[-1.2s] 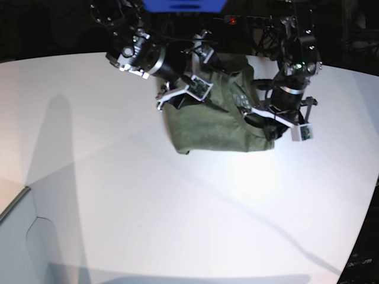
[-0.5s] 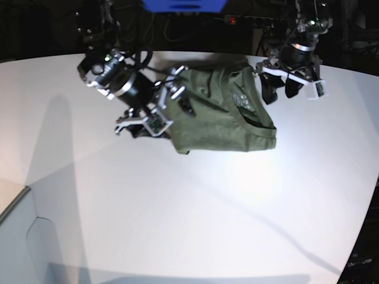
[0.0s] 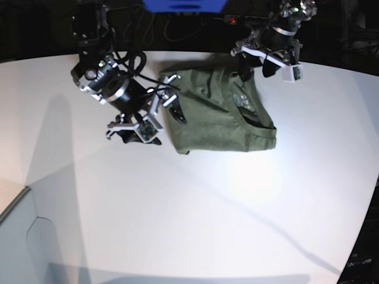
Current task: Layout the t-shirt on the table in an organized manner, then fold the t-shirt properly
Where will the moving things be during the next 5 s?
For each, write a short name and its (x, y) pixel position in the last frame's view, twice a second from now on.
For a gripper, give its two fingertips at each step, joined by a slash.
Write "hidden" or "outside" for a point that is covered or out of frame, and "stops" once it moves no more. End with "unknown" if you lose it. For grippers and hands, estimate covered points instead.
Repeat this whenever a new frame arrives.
olive green t-shirt: (217, 107) (217, 107) (218, 105) (218, 105) (218, 105) (216, 105) (209, 103) (196, 104) (176, 130) (153, 137) (149, 135)
robot's left gripper: (265, 74)/(245, 77) (254, 70)/(253, 70) (263, 66)/(263, 66) (282, 69)/(258, 73) (274, 96)/(250, 100) (256, 93)/(235, 100) (232, 92)/(228, 93) (224, 109)/(221, 108) (197, 149)/(194, 146) (162, 161)/(161, 157) (159, 164)/(157, 149)
robot's right gripper: (182, 122)/(161, 140) (182, 122)/(161, 140) (183, 121)/(162, 139) (184, 113)/(163, 130) (183, 113)/(162, 130) (182, 111)/(162, 128) (178, 111)/(157, 128) (122, 138)/(98, 147) (90, 132)/(67, 137) (77, 123)/(54, 126) (78, 121)/(56, 123)

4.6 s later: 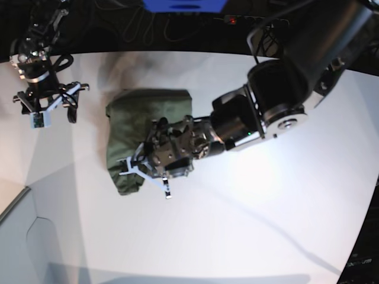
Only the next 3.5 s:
robot's left gripper: (159, 157)/(158, 153) (158, 169)/(156, 150) (153, 194)/(150, 174) (222, 212)/(215, 201) (308, 155)/(300, 153) (334, 95)/(326, 95) (314, 29)/(307, 30) (264, 4)/(264, 4)
robot's right gripper: (75, 121)/(52, 124) (79, 121)/(57, 124) (79, 121)/(57, 124) (110, 130)/(95, 134) (118, 109)/(116, 109) (94, 115)/(92, 116) (94, 40)/(94, 40) (123, 11)/(122, 11)

